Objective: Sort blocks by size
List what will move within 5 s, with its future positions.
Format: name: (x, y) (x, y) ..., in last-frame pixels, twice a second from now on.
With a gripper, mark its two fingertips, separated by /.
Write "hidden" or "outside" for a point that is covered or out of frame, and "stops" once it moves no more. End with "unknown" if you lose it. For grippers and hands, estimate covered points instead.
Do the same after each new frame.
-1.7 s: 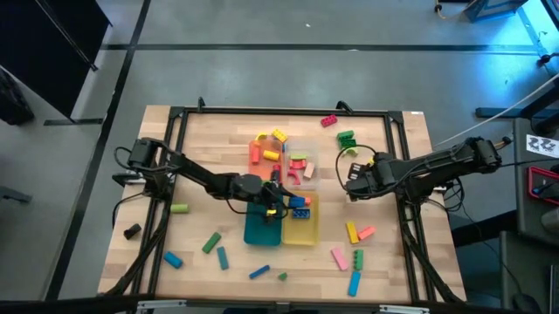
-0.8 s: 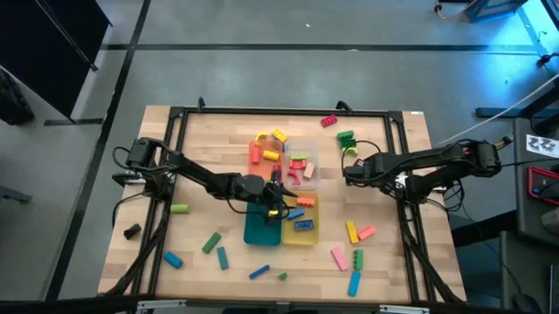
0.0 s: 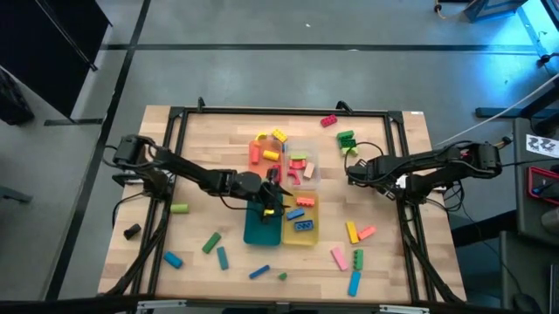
yellow-orange brick: hidden hidden hidden (309, 185) (302, 204) (297, 220) stops
robot's left gripper: (293, 196)/(291, 205) (275, 166)/(274, 174) (240, 135)/(243, 142) (215, 149)/(218, 155) (199, 172)/(202, 178) (192, 177)/(194, 186) (186, 185)/(186, 196) (183, 198)/(181, 209) (179, 201)/(178, 212) stops
robot's right gripper: (370, 179)/(377, 185) (364, 178)/(371, 182) (328, 177)/(335, 178) (307, 199)/(313, 197) (300, 211)/(307, 208) (300, 211)/(307, 208) (301, 212)/(307, 208) (301, 213)/(307, 208) (302, 215)/(308, 210) (302, 216)/(308, 210) (302, 211)/(307, 205)

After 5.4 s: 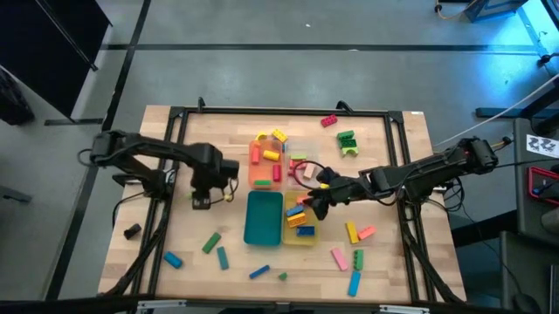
light green cylinder: (195, 195) hidden hidden (255, 171) stops
robot's left gripper: (199, 192)/(199, 197) (258, 164)/(257, 170) (268, 157)/(267, 169) (256, 111)/(262, 120) (254, 119)/(260, 125) (255, 134)/(260, 139) (256, 134)/(262, 139) (254, 134)/(260, 139) (252, 135)/(257, 139) (255, 135)/(255, 136) (270, 112)/(271, 113)
robot's right gripper: (303, 201)/(308, 194) (306, 177)/(313, 171) (314, 168)/(322, 163) stops

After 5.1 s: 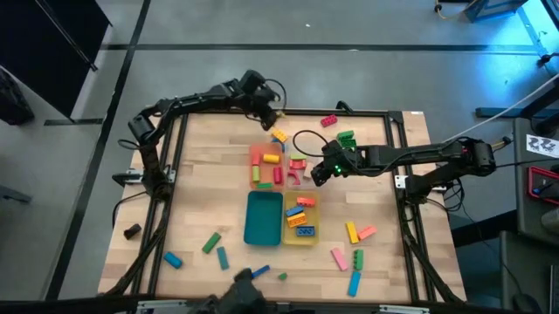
light green arch block: (349, 151) (349, 151) hidden hidden hidden hidden hidden hidden (352, 148) (333, 155) (315, 162)
robot's left gripper: (277, 116)/(277, 116) (294, 148)/(294, 149) (303, 145)/(303, 148) (298, 140)/(298, 148) (265, 124)/(267, 130) (245, 145)/(246, 151) (235, 151)/(237, 157) (235, 154)/(236, 160) (236, 158)/(237, 164) (235, 157)/(236, 163) (233, 185)/(232, 191)
robot's right gripper: (314, 168)/(322, 163) (314, 167)/(322, 162) (322, 159)/(330, 153) (327, 159)/(336, 153) (348, 150)/(357, 144) (350, 150)/(356, 141) (349, 156)/(353, 147) (349, 157)/(351, 153) (347, 158)/(348, 156) (317, 149)/(318, 146) (297, 161)/(299, 157)

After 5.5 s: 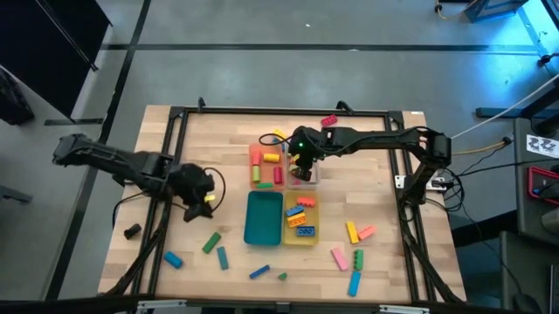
long green block: (211, 242) (211, 242) (211, 242) (211, 242) (211, 242) (211, 242) (211, 242) (211, 241) (208, 234) (213, 223) (232, 215)
robot's left gripper: (213, 212)/(213, 216) (199, 245)/(200, 247) (196, 259)/(198, 262) (196, 251)/(202, 257) (206, 243)/(212, 248) (212, 236)/(218, 241) (213, 234)/(219, 240) (214, 232)/(219, 239) (212, 229)/(215, 232) (211, 213)/(214, 216) (242, 197)/(244, 201)

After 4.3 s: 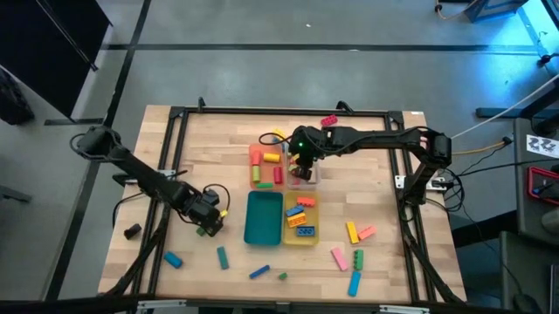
long green block: (205, 226) (224, 218) (244, 210) (259, 212) (266, 231) stops
robot's left gripper: (210, 219)/(213, 222) (224, 206)/(227, 209) (257, 198)/(258, 202) (264, 198)/(264, 208) stops
robot's right gripper: (296, 159)/(297, 153) (298, 154)/(300, 148) (295, 177)/(295, 171) (290, 225)/(289, 217) (291, 260)/(288, 251) (286, 271)/(284, 263) (282, 275)/(280, 267) stops

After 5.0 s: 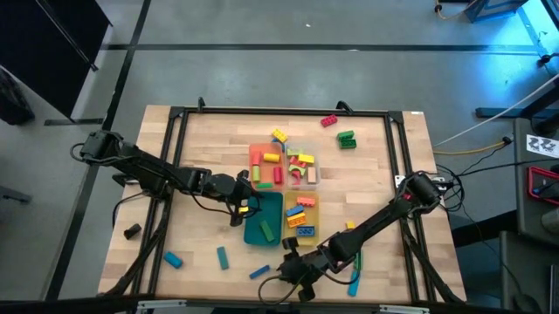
small green block: hidden hidden hidden hidden hidden (270, 254) (264, 229) (260, 210) stops
robot's left gripper: (264, 198)/(263, 209) (264, 198)/(263, 209) (264, 198)/(263, 209) (264, 198)/(263, 209) (264, 198)/(263, 209) (257, 194)/(256, 206) (236, 211)/(231, 222) (229, 232)/(220, 241) (228, 246)/(219, 254) stops
robot's right gripper: (279, 278)/(277, 270) (281, 281)/(279, 273) (282, 279)/(280, 271) (283, 279)/(281, 271) (282, 276)/(281, 272) (270, 257)/(269, 253) (261, 227)/(260, 221) (259, 218)/(258, 212) stops

